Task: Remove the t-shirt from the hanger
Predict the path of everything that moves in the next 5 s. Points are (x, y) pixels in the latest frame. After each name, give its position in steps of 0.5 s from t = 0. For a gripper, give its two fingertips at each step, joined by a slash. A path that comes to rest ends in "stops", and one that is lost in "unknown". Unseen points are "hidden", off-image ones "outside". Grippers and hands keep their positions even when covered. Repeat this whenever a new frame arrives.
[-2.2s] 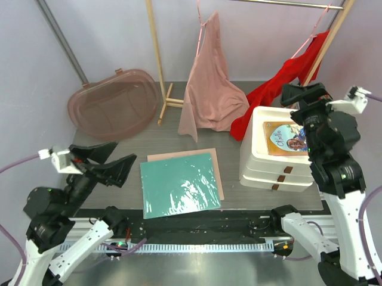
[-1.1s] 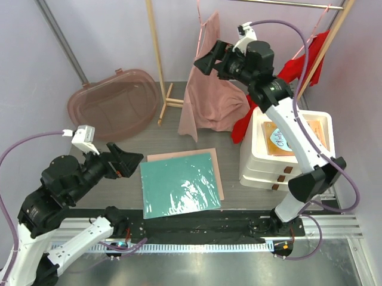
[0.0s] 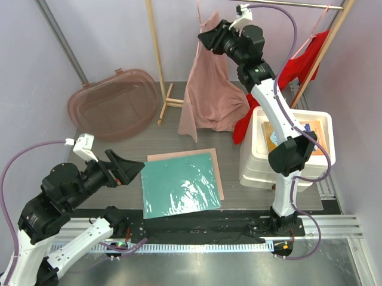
pink t-shirt: (211, 92) (213, 89) (215, 84) (213, 84) (213, 87) (215, 101) (216, 114) (215, 115) (213, 117) (207, 124) (207, 125)
pink wire hanger: (202, 37) (202, 33) (201, 32) (197, 34) (196, 39) (206, 57) (215, 75) (221, 76) (229, 73) (234, 75) (234, 76)
robot's left gripper: (128, 164)/(144, 162) (128, 165)/(144, 163) (127, 167)/(144, 165) (128, 167)/(145, 164) (134, 167)/(150, 164) (171, 142)/(188, 139) (189, 131)/(207, 132) (195, 135)/(195, 135) (189, 135)/(189, 135) (180, 142)/(180, 142) (180, 143)/(180, 143)
robot's right gripper: (198, 36)/(203, 37) (196, 42)/(197, 42) (195, 42)/(195, 42) (193, 40)/(194, 40) (191, 54)/(191, 54) (204, 66)/(204, 66) (208, 78)/(208, 78) (212, 79)/(212, 79) (223, 73)/(223, 73) (231, 74)/(231, 74) (231, 73)/(231, 73)

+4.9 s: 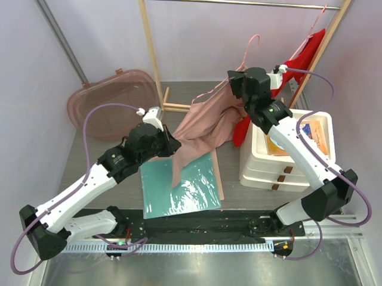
pink t-shirt: (207, 125) (208, 126) (215, 120) (210, 108) (200, 123) (199, 128) stops
pink wire hanger: (235, 76) (230, 76) (229, 75) (231, 68) (228, 71) (227, 75) (217, 81) (216, 81) (227, 77) (225, 80) (226, 63)
robot's left gripper: (179, 143)/(179, 143) (185, 133)/(185, 133) (202, 108)/(202, 108) (169, 81)/(169, 81) (181, 81)/(181, 81) (186, 106)/(201, 100) (204, 113)/(213, 112) (216, 119)/(216, 119) (215, 111)/(215, 111) (206, 116)/(212, 114) (172, 132)/(184, 130)
robot's right gripper: (231, 73)/(231, 74) (227, 73)/(227, 73) (225, 71)/(225, 72) (230, 63)/(230, 64) (226, 64)/(226, 64) (226, 71)/(226, 71) (212, 81)/(213, 81) (210, 80)/(211, 81) (205, 97)/(209, 99) (205, 102)/(205, 102) (207, 95)/(207, 95)

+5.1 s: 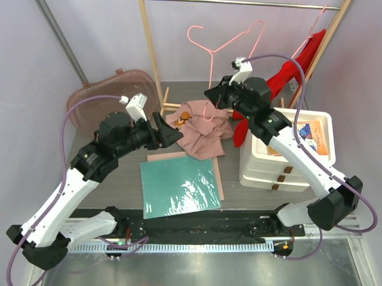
pink t-shirt: (200, 129) (200, 129) (200, 129) (200, 129) (200, 129) (200, 129) (200, 129) (200, 129) (202, 127) (203, 129) (193, 134)
pink wire hanger: (226, 61) (224, 35) (220, 37) (213, 37) (184, 42) (200, 44) (201, 49) (197, 50) (193, 46) (202, 45) (192, 43)
robot's left gripper: (169, 135)/(182, 134) (162, 144)/(176, 142) (162, 144)/(175, 142) (161, 145)/(176, 143) (159, 149)/(178, 146) (167, 148)/(187, 145) (176, 143)/(194, 135) (185, 139)/(198, 126) (188, 135)/(194, 128) (189, 128)/(189, 128) (177, 124)/(178, 124)
robot's right gripper: (207, 92)/(207, 92) (200, 66)/(200, 65) (197, 68)/(198, 68) (198, 66)/(199, 66) (195, 68)/(214, 71) (208, 100)/(229, 98) (217, 122)/(239, 119) (226, 125)/(247, 121) (232, 124)/(253, 121) stops

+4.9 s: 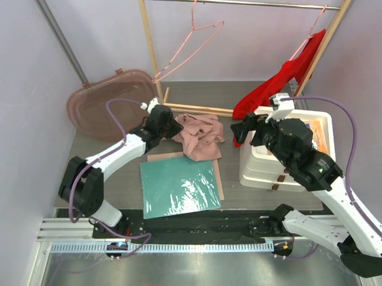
pink t-shirt: (198, 135) (163, 125) (131, 103) (123, 92) (109, 71) (122, 103) (124, 107) stops
pink wire hanger: (190, 43) (203, 45) (197, 44) (201, 45) (203, 42) (199, 46) (204, 43) (198, 46) (198, 42) (195, 46) (198, 43)
robot's left gripper: (181, 126)/(181, 126) (146, 106)/(146, 106) (121, 75)/(122, 75) (100, 54)/(100, 54) (100, 46)/(102, 43) (101, 83)/(113, 62) (154, 125)/(167, 117) (171, 151)/(182, 148) (169, 156)/(179, 153) stops
robot's right gripper: (233, 125)/(255, 123) (229, 124)/(251, 122) (227, 125)/(248, 123) (227, 124)/(249, 122) (228, 124)/(249, 122) (227, 124)/(249, 122) (230, 104)/(255, 103) (263, 46)/(290, 54) (310, 35)/(325, 45) (298, 41)/(310, 49) (307, 33)/(319, 42)

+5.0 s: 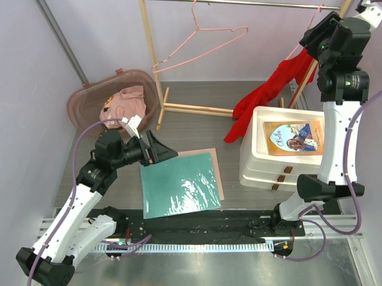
red t-shirt: (274, 85) (273, 86) (271, 87) (269, 87) (266, 84) (264, 80) (263, 78) stops
pink wire hanger: (198, 43) (196, 42) (197, 43) (197, 46) (199, 46) (200, 46) (203, 47) (202, 44) (203, 47) (204, 45) (209, 44)
pink wire hanger: (304, 42) (304, 43) (302, 43) (296, 42) (293, 42) (288, 39) (285, 36) (283, 36) (284, 38) (279, 42) (281, 42)
robot's left gripper: (167, 155)/(177, 153) (167, 155)/(176, 153) (167, 155)/(176, 153) (166, 157)/(176, 153) (165, 159)/(174, 155) (162, 160)/(172, 156) stops
robot's right gripper: (307, 33)/(319, 42) (297, 40)/(306, 47) (295, 45)/(300, 48) (290, 47)/(291, 47) (289, 47)/(289, 47) (286, 44)/(286, 44) (285, 38)/(285, 38) (282, 38)/(283, 39) (284, 38)/(285, 38) (280, 44)/(281, 44) (279, 46)/(280, 46)

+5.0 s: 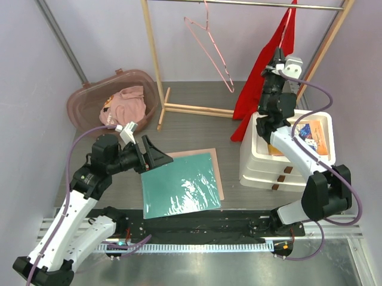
red t-shirt: (263, 77) (259, 88) (243, 104) (236, 111) (233, 113) (233, 116) (232, 120) (231, 124) (233, 128) (231, 128) (228, 125)
pink wire hanger: (209, 44) (202, 46) (208, 48) (203, 48) (202, 44) (204, 47) (202, 44) (200, 44) (200, 43) (202, 45) (199, 42)
pink wire hanger: (281, 42) (275, 61) (252, 77) (243, 82) (241, 84) (243, 84) (248, 79) (252, 75) (257, 74) (252, 80) (244, 91)
robot's left gripper: (161, 163)/(172, 158) (163, 162)/(174, 158) (191, 169)/(204, 172) (213, 144)/(231, 153) (223, 141)/(237, 149) (230, 145)/(230, 145) (224, 146)/(224, 146) (215, 156)/(215, 156) (216, 162)/(216, 162) (209, 161)/(209, 161) (207, 138)/(207, 138)
robot's right gripper: (279, 47)/(280, 47) (281, 61)/(281, 61) (255, 79)/(255, 79) (248, 77)/(248, 77) (245, 77)/(245, 78) (245, 81)/(245, 81) (248, 75)/(248, 75) (256, 65)/(256, 66) (264, 66)/(264, 66) (259, 71)/(259, 71) (247, 86)/(247, 86)

